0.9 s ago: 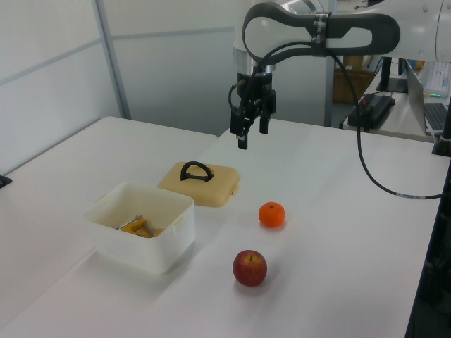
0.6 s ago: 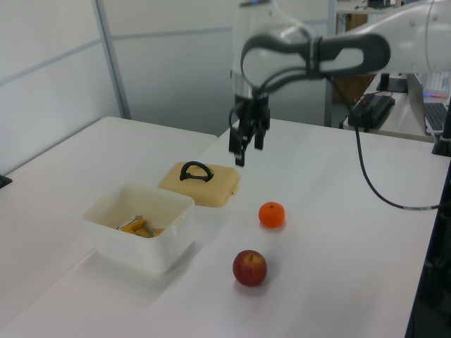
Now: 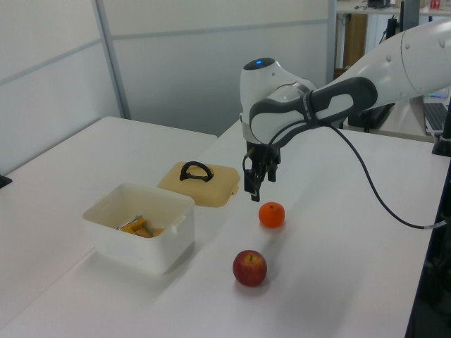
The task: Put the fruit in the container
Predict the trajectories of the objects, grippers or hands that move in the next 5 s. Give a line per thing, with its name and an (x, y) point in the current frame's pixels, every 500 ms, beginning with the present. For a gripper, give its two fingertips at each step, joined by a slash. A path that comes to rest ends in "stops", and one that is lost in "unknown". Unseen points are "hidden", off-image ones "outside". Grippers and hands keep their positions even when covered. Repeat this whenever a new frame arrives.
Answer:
orange mandarin: (271, 215) (271, 215) (274, 213) (274, 209) (247, 175) (210, 171) (176, 188) (169, 227) stops
gripper: (271, 182)/(256, 201) (273, 199)/(258, 219) (277, 199)/(263, 220) (277, 203)/(265, 220) (254, 165)/(236, 177) (218, 168)/(195, 174) (185, 180)/(159, 183) (180, 182)/(147, 187) (220, 191)/(195, 209) (245, 219)/(228, 242) (252, 247)/(239, 275)

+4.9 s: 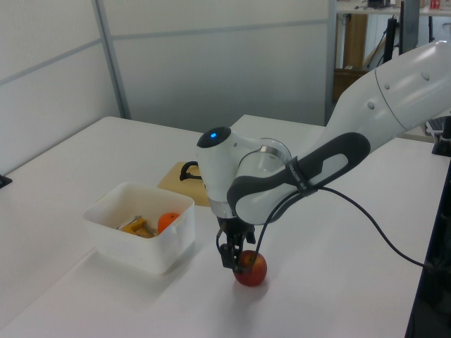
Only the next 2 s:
red apple: (249, 268) (243, 257) (229, 236) (196, 204) (174, 206)
gripper: (250, 244)/(237, 271) (257, 256)/(247, 283) (237, 227)/(225, 252) (203, 186)/(186, 206) (176, 188)/(154, 204)

